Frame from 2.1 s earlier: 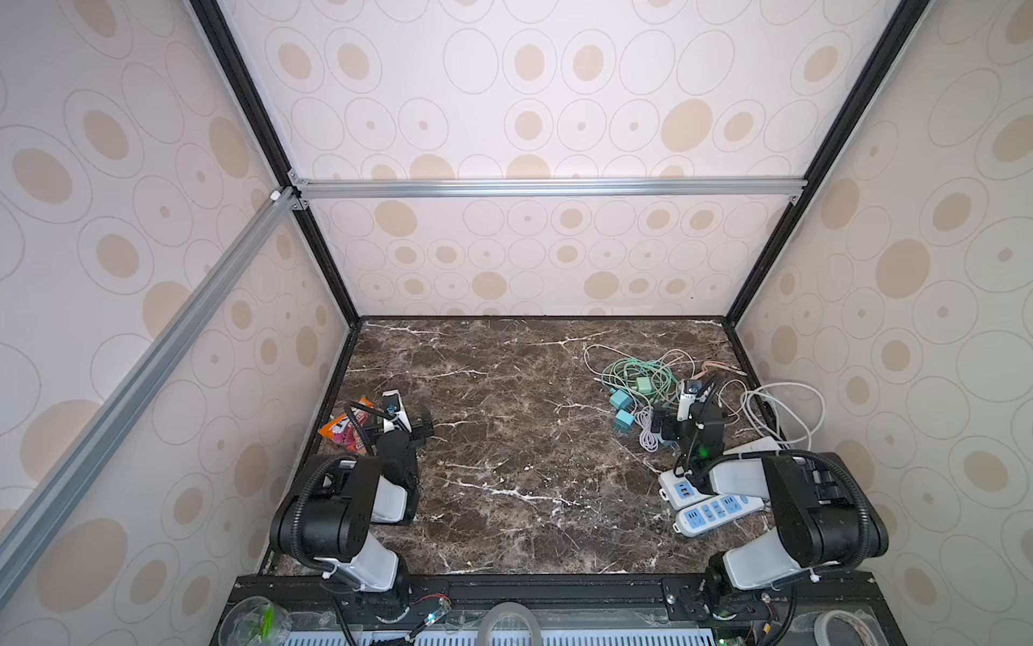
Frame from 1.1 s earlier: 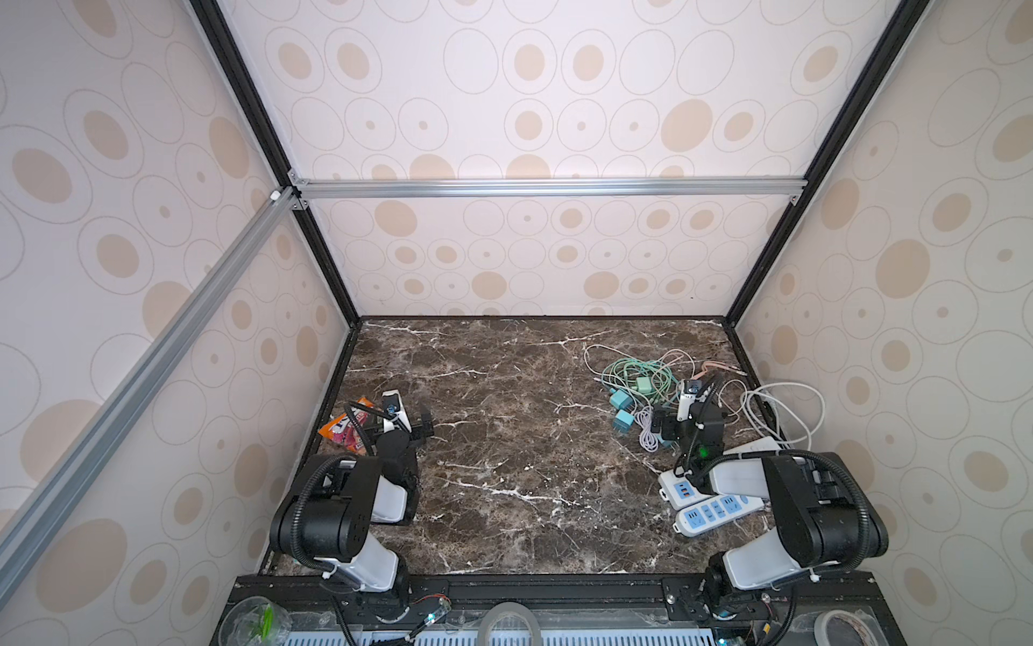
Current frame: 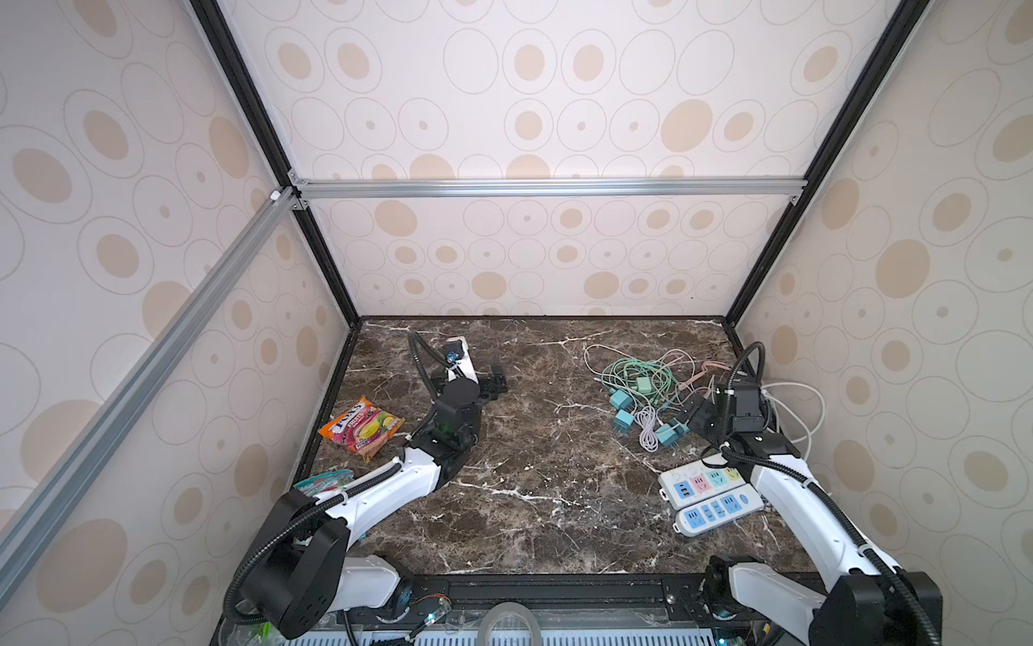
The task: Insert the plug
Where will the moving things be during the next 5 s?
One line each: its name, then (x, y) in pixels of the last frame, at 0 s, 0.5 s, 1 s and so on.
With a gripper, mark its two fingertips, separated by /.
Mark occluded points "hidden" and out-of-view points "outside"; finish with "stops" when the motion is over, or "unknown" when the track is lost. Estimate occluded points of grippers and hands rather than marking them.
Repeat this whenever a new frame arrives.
long power strip with multicolored sockets: (721, 472) (721, 472) (721, 472) (721, 472) (720, 471) (709, 467) (674, 460) (612, 446) (592, 428) (579, 415) (583, 415)
short power strip with blue sockets: (720, 510) (720, 510) (720, 510) (720, 510) (720, 510) (720, 510) (716, 511) (691, 517) (683, 517) stops
left gripper: (475, 367)/(500, 367) (484, 385)/(508, 386) (486, 392)/(510, 393) (487, 395)/(511, 397) (489, 398)/(512, 401) (491, 401)/(514, 404) (492, 404)/(516, 407) (489, 407)/(512, 410) (486, 411)/(509, 415) (486, 413)/(509, 418) (493, 406)/(516, 410)
right gripper: (683, 405)/(704, 402) (701, 443)/(719, 450) (707, 458)/(721, 483) (710, 462)/(722, 488) (711, 463)/(722, 490) (697, 456)/(706, 485) (656, 449)/(662, 478) (591, 434)/(596, 464) (574, 415)/(575, 444) (567, 398)/(568, 426) (595, 399)/(616, 425)

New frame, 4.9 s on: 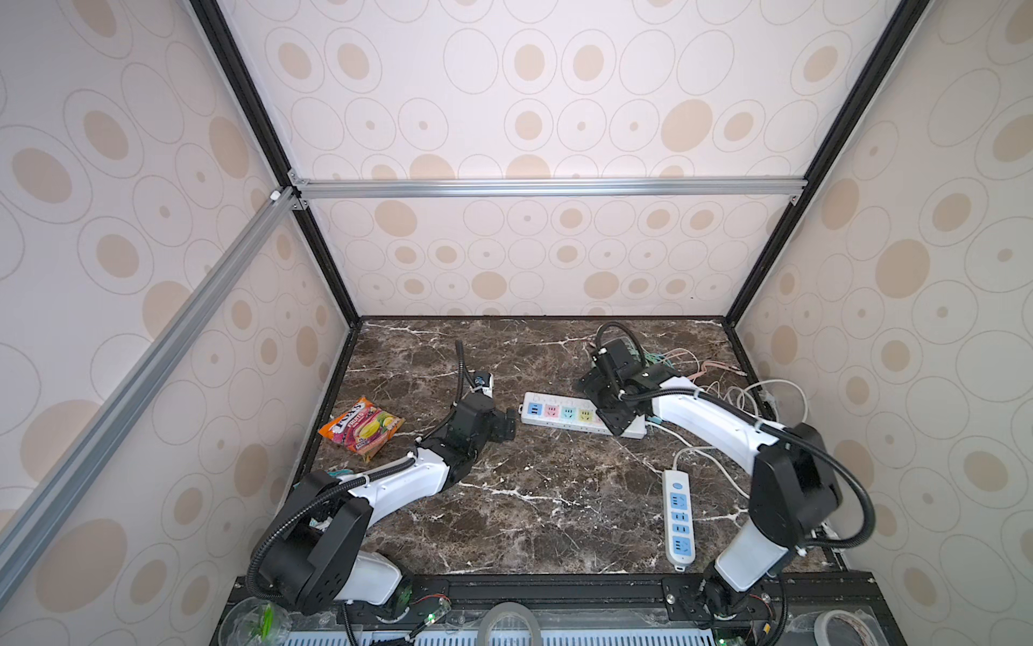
short power strip with blue sockets: (680, 517) (680, 517) (680, 517) (680, 517) (663, 514) (634, 505) (598, 503) (570, 488) (564, 484) stops
left gripper: (492, 407)/(516, 410) (494, 404)/(516, 407) (493, 401)/(516, 405) (492, 399)/(516, 402) (489, 404)/(512, 405) (486, 407)/(510, 409) (480, 412)/(503, 414) (479, 421)/(502, 424) (496, 438)/(517, 444) (517, 461)/(535, 470) (532, 489)/(544, 504)
right gripper: (583, 388)/(602, 418) (646, 444)/(673, 452) (654, 465)/(683, 472) (662, 486)/(692, 491) (660, 481)/(688, 494) (650, 486)/(663, 512) (609, 483)/(622, 509) (581, 471)/(593, 496) (581, 454)/(594, 477) (583, 436)/(598, 456) (568, 424)/(587, 433)

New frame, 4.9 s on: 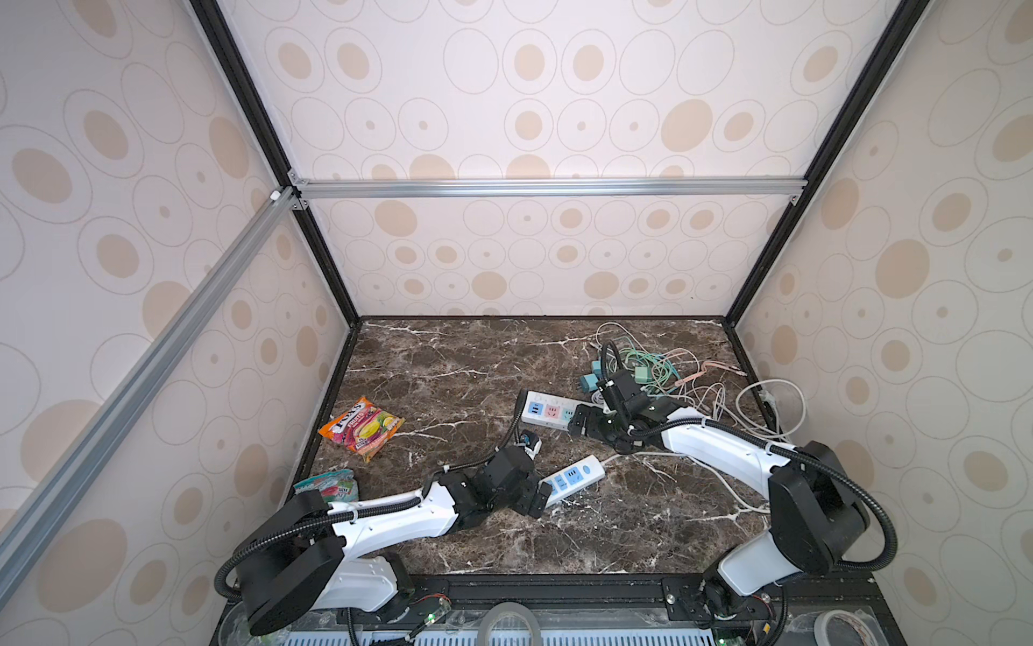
long power strip with multicolored sockets: (584, 417) (584, 417) (584, 417) (584, 418) (584, 418) (584, 418) (584, 418) (574, 425) (548, 441) (537, 447) (537, 447)
left gripper: (533, 488)/(546, 502) (528, 493)/(537, 512) (533, 478)/(533, 498) (531, 466)/(533, 484) (520, 430)/(541, 435) (532, 402)/(552, 405) (542, 389)/(562, 392) (540, 404)/(560, 406) (523, 423)/(544, 423) (507, 418)/(526, 417) (491, 443)/(499, 467)
right gripper: (570, 422)/(587, 431) (562, 433)/(583, 443) (579, 454)/(606, 476) (591, 453)/(618, 477) (628, 420)/(646, 441) (644, 423)/(657, 444) (653, 423)/(662, 444) (643, 424)/(651, 443) (619, 432)/(627, 448) (615, 439)/(623, 457) (615, 439)/(623, 457)

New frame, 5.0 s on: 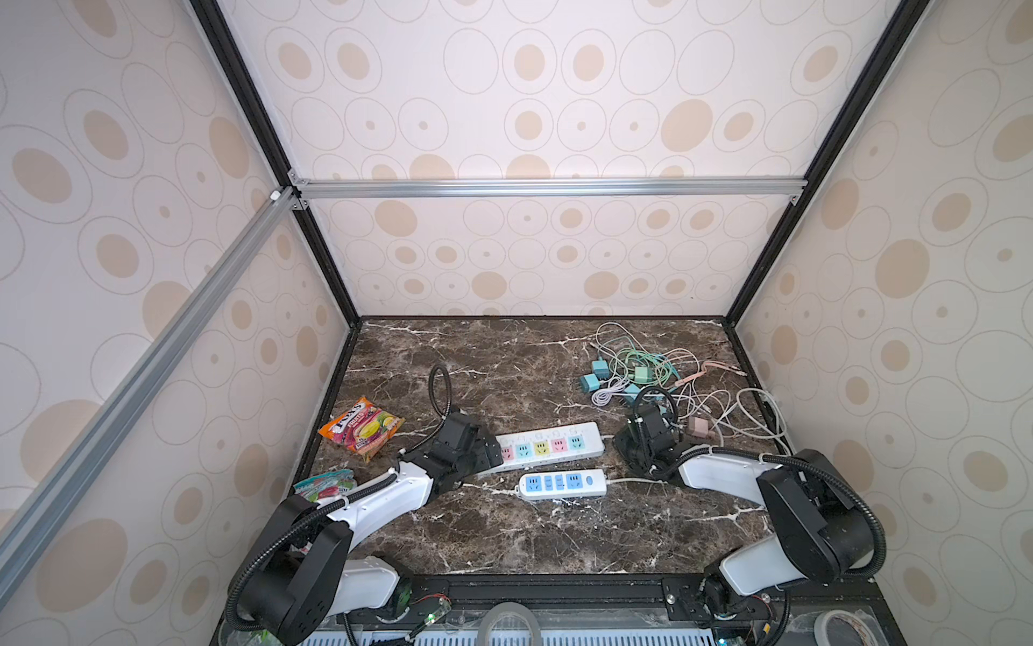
teal plug with white cable: (591, 383) (591, 383) (591, 383) (591, 383) (591, 383) hidden hidden hidden (571, 378) (572, 354) (572, 329)
left gripper: (491, 443)/(499, 467) (504, 433)/(510, 459) (505, 428)/(512, 454) (507, 424)/(513, 448) (549, 407)/(566, 405) (584, 380)/(594, 392) (584, 380)/(594, 391) (578, 380)/(589, 390) (566, 373)/(576, 384) (566, 349)/(578, 361) (566, 325)/(580, 338)
right gripper: (615, 439)/(623, 457) (623, 425)/(634, 443) (630, 413)/(642, 431) (638, 401)/(649, 419) (639, 388)/(650, 405) (649, 396)/(660, 413) (649, 396)/(660, 413) (652, 397)/(663, 414) (652, 394)/(663, 413) (638, 390)/(649, 408) (623, 386)/(634, 404)

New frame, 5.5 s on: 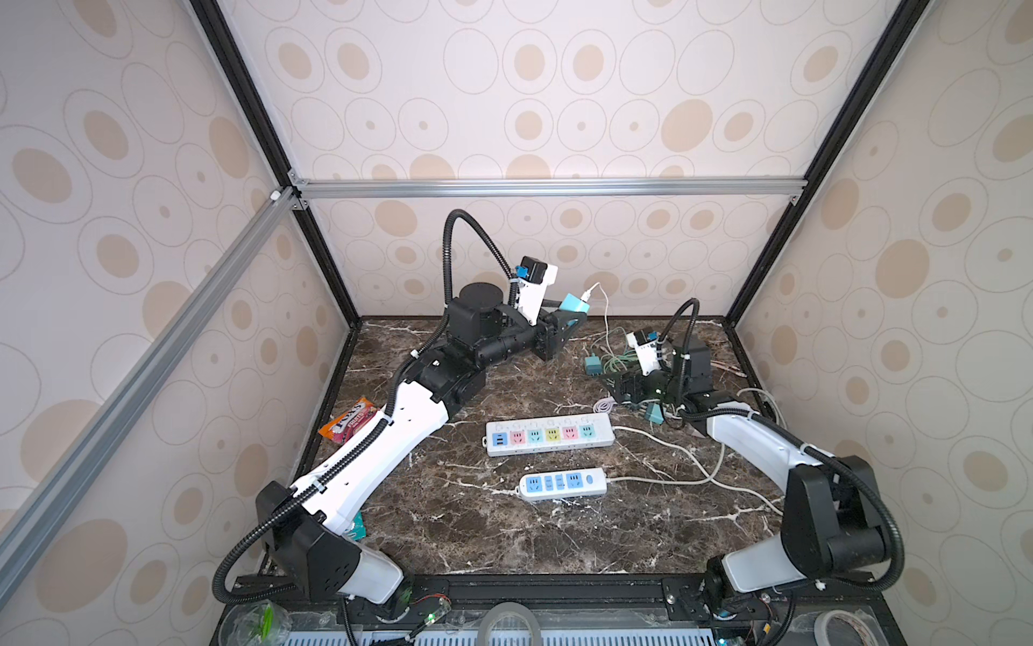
teal plug with white cable: (573, 307) (560, 302) (552, 302) (540, 308) hidden hidden hidden hidden (502, 373) (513, 381) (519, 396)
left gripper: (566, 302)/(581, 317) (552, 300)/(569, 311) (544, 301)/(561, 310) (531, 308)/(548, 316) (463, 289)/(479, 294) (404, 285)/(419, 288) (430, 341)/(446, 343) (477, 366)/(491, 370) (494, 371)/(508, 379) (506, 376)/(516, 389) (514, 391)/(522, 403)
right gripper: (610, 383)/(620, 399) (609, 367)/(616, 380) (616, 311)/(621, 320) (610, 277)/(615, 284) (552, 278)/(556, 286) (504, 299)/(511, 309) (533, 351)/(546, 367) (548, 357)/(561, 373) (543, 369)/(559, 383) (538, 371)/(554, 383) (528, 384)/(542, 390)

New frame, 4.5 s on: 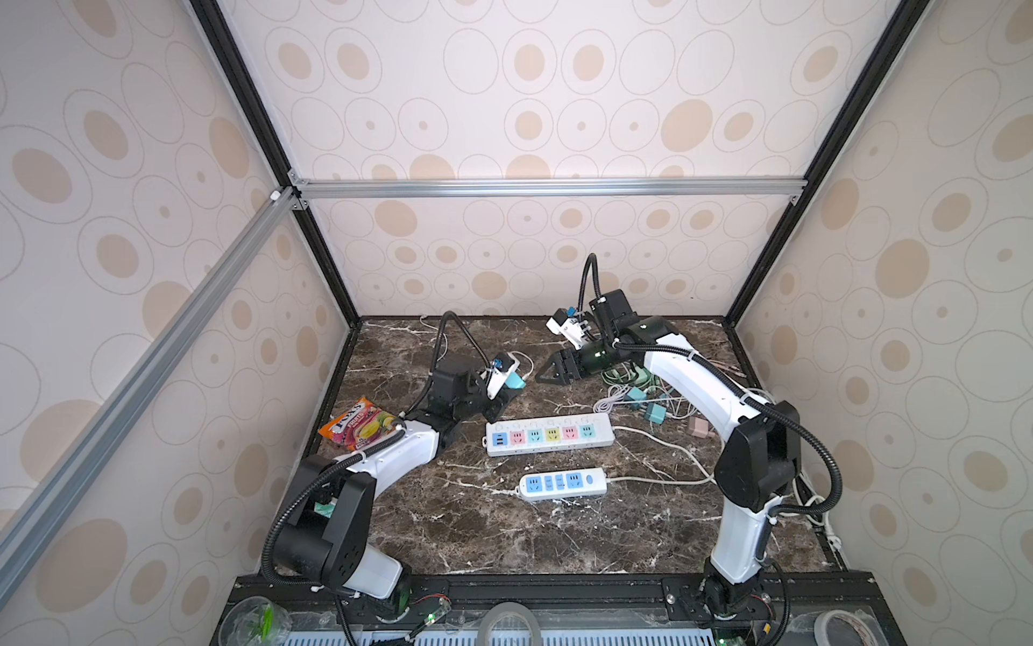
teal plug with white cable: (513, 381) (520, 397) (521, 397) (525, 397) (528, 396) (529, 401) (521, 422) (521, 424) stops
left gripper: (507, 376)/(516, 389) (515, 392)/(523, 404) (515, 392)/(523, 404) (501, 396)/(513, 407) (487, 399)/(503, 410) (463, 402)/(483, 409) (406, 401)/(431, 399) (399, 406)/(424, 401) stops
right gripper: (537, 371)/(554, 383) (528, 384)/(541, 391) (521, 388)/(533, 399) (523, 389)/(534, 399) (525, 390)/(536, 400) (524, 397)/(536, 405) (515, 421)/(529, 424) (514, 424)/(529, 427) stops

